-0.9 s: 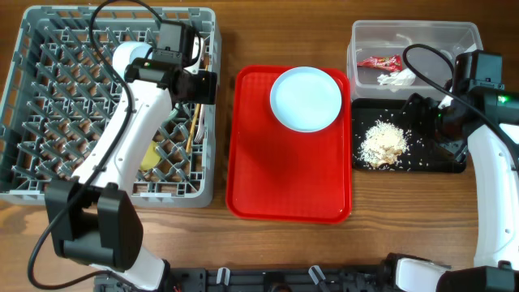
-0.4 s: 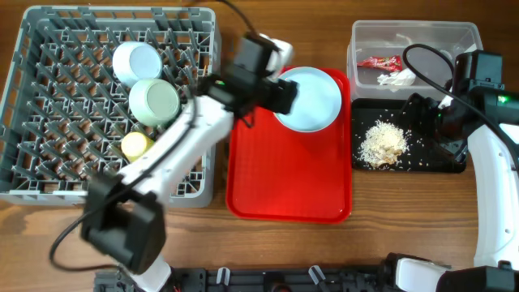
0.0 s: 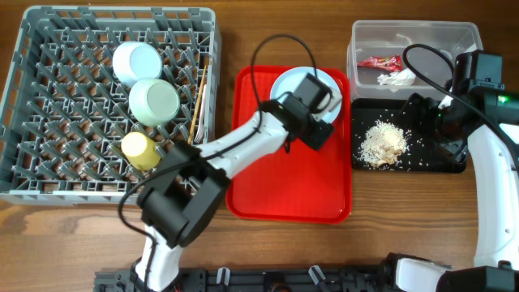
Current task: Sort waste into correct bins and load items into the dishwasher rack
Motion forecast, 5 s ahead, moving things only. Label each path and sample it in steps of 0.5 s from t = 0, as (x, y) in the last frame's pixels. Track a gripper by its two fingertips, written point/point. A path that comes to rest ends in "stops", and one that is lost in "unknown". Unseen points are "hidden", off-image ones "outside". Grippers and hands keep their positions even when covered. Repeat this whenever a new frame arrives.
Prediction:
light blue plate: (306, 99) (298, 104) (280, 107) (227, 60) (205, 63) (204, 75) stops
robot's left gripper: (308, 117)/(327, 134) (305, 133)/(305, 134) (304, 126)/(304, 127) (248, 57)/(248, 57) (208, 52)/(208, 52) (174, 58)/(197, 46) (143, 114)/(181, 98) (129, 146)/(170, 131) (117, 178)/(163, 167) stops
robot's right gripper: (400, 121)/(439, 145) (400, 121)/(439, 145) (400, 121)/(439, 145) (400, 121)/(439, 145) (400, 121)/(439, 145) (397, 116)/(436, 139) (348, 94)/(388, 100) (364, 117)/(406, 124) (385, 146)/(433, 152) (383, 145)/(431, 151) (382, 143)/(432, 139)

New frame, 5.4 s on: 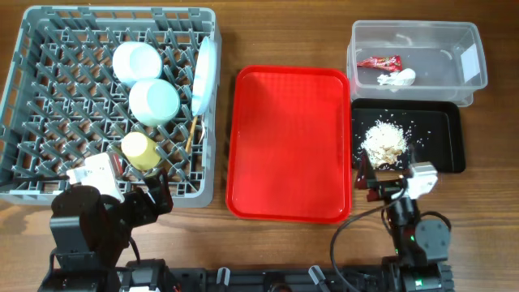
robot's left gripper: (118, 182)/(164, 170) (118, 182)/(164, 170) (117, 182)/(163, 170) (120, 169)/(163, 161) (116, 152)/(158, 145) (122, 160)/(162, 151) stops

